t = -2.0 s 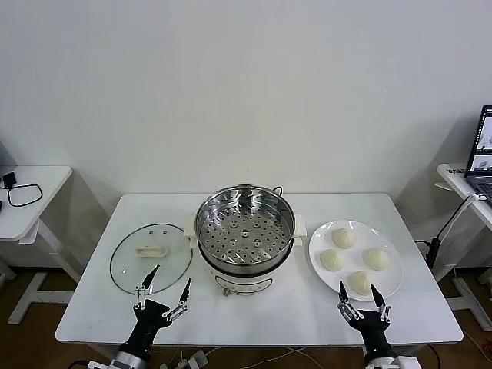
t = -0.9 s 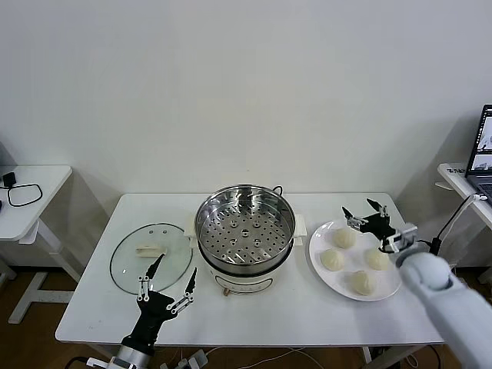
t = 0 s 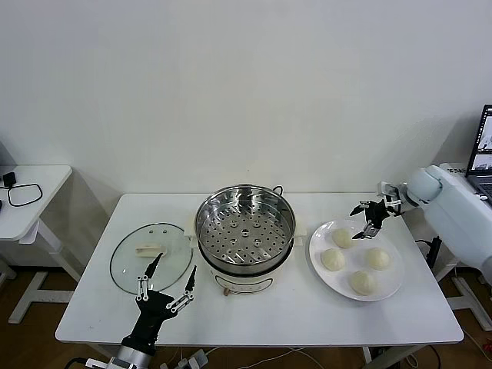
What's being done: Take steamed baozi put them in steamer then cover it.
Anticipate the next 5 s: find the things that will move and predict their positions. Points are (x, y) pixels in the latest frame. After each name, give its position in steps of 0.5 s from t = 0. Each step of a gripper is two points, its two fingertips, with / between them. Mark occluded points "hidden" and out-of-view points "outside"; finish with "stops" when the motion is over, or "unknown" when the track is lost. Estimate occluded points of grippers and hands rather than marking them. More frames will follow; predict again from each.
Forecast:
white baozi: (344, 238) (344, 238) (343, 236) (337, 224) (308, 190) (265, 196) (246, 211) stops
robot's left gripper: (160, 253)/(195, 265) (160, 255)/(195, 267) (158, 255)/(194, 267) (158, 253)/(193, 265) (157, 252)/(194, 264) (154, 251)/(191, 262) (150, 250)/(188, 260) (147, 249)/(185, 259) (152, 248)/(189, 259) (150, 249)/(188, 260) (151, 253)/(189, 263)
robot's right gripper: (354, 217)/(357, 240) (349, 224)/(354, 247) (346, 229)/(350, 246) (339, 204)/(348, 221) (288, 178)/(307, 191) (251, 196)/(272, 203) (238, 209)/(258, 214) (238, 202)/(265, 210) (301, 186)/(320, 208) (333, 222)/(344, 247) (335, 242)/(342, 267)

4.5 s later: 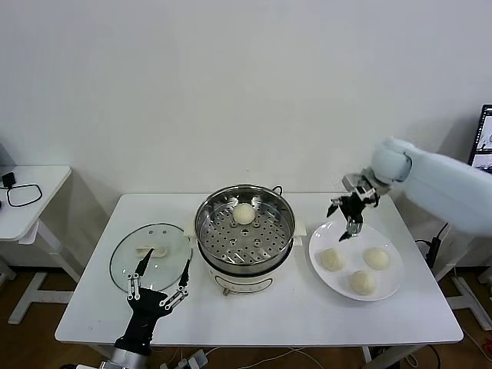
white baozi: (332, 259) (332, 259) (332, 259) (325, 256) (288, 241) (251, 227) (227, 230) (222, 235) stops
robot's left gripper: (150, 249)/(188, 260) (151, 253)/(189, 263) (150, 253)/(188, 263) (153, 250)/(191, 261) (160, 246)/(198, 258) (163, 243)/(200, 255) (158, 243)/(196, 254) (155, 244)/(193, 255) (160, 244)/(198, 255) (159, 247)/(197, 258) (157, 249)/(195, 260)
robot's right gripper: (333, 222)/(344, 247) (335, 242)/(342, 267) (333, 248)/(339, 271) (337, 237)/(342, 255) (304, 191)/(313, 210) (248, 207)/(255, 226) (225, 222)/(230, 241) (225, 217)/(233, 243) (298, 194)/(308, 221) (355, 236)/(366, 263) (361, 265)/(372, 292)

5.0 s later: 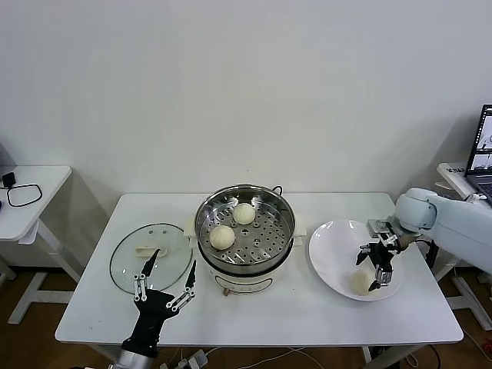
white baozi: (362, 282) (363, 281) (364, 281) (324, 260) (284, 240) (258, 231) (255, 239) (252, 246) (250, 251) stops
robot's right gripper: (361, 265)/(372, 292) (362, 269)/(372, 295) (362, 266)/(370, 286) (329, 202)/(343, 220) (266, 206)/(288, 216) (247, 240)/(270, 240) (242, 254)/(266, 250) (238, 236)/(269, 235) (290, 186)/(313, 205) (353, 208)/(366, 231) (373, 234)/(382, 257)

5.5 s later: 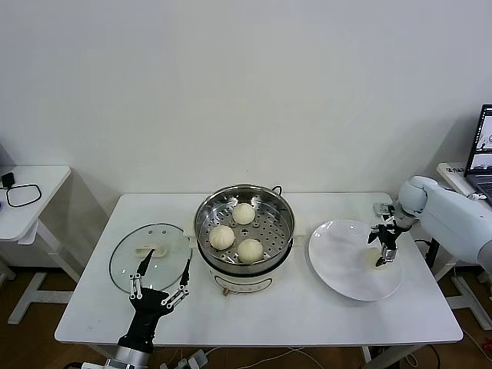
white baozi: (377, 258) (377, 258) (372, 243) (327, 207) (280, 207) (270, 222) (269, 226) stops
robot's left gripper: (151, 249)/(189, 259) (152, 250)/(189, 260) (155, 247)/(192, 257) (156, 244)/(193, 255) (153, 243)/(191, 253) (149, 243)/(187, 253) (147, 242)/(185, 252) (145, 240)/(183, 250) (142, 232)/(179, 243) (145, 227)/(170, 244) (146, 241)/(156, 258)
robot's right gripper: (374, 242)/(381, 266) (376, 248)/(382, 268) (369, 232)/(376, 251) (319, 194)/(328, 213) (274, 198)/(285, 217) (265, 215)/(276, 232) (266, 213)/(279, 234) (253, 206)/(267, 229) (232, 142)/(228, 174) (333, 134)/(303, 146) (389, 197)/(356, 199)

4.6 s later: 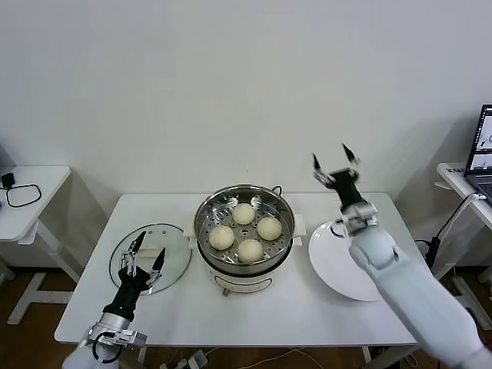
glass lid with white handle: (151, 258) (151, 258) (151, 258) (151, 258) (150, 258) (145, 254) (142, 225) (161, 206) (211, 210) (238, 217) (244, 222)
robot's left gripper: (145, 230)/(166, 247) (146, 241)/(154, 258) (148, 236)/(152, 252) (149, 229)/(152, 245) (150, 226)/(153, 239) (150, 231)/(151, 235) (126, 204)/(128, 207) (153, 169)/(156, 172) (216, 176)/(217, 179) (241, 189)/(241, 192) (249, 193)/(249, 196)
robot's right gripper: (350, 147)/(319, 156) (393, 207)/(361, 207) (401, 228)/(367, 227) (400, 235)/(367, 234) (401, 236)/(367, 234) (398, 234)/(365, 233) (396, 232)/(363, 231) (398, 230)/(365, 228) (395, 228)/(362, 226) (390, 231)/(358, 229) (389, 231)/(358, 228)

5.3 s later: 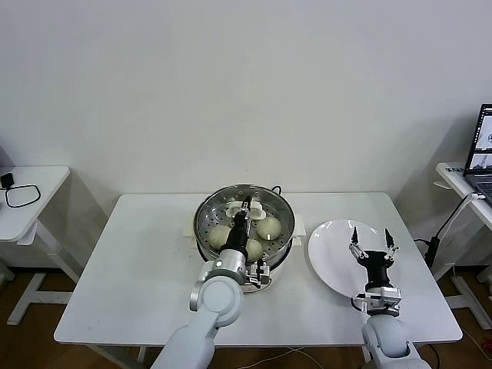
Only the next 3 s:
robot's left gripper: (250, 195)/(250, 198) (249, 197)/(249, 200) (249, 194)/(249, 204) (246, 193)/(248, 216) (195, 184)/(217, 205) (159, 213)/(191, 225) (146, 227)/(179, 235)
robot's right gripper: (389, 230)/(357, 228) (387, 230)/(356, 228) (388, 231)/(356, 229) (386, 231)/(354, 229) (384, 237)/(353, 235) (383, 250)/(353, 247) (380, 254)/(351, 251)

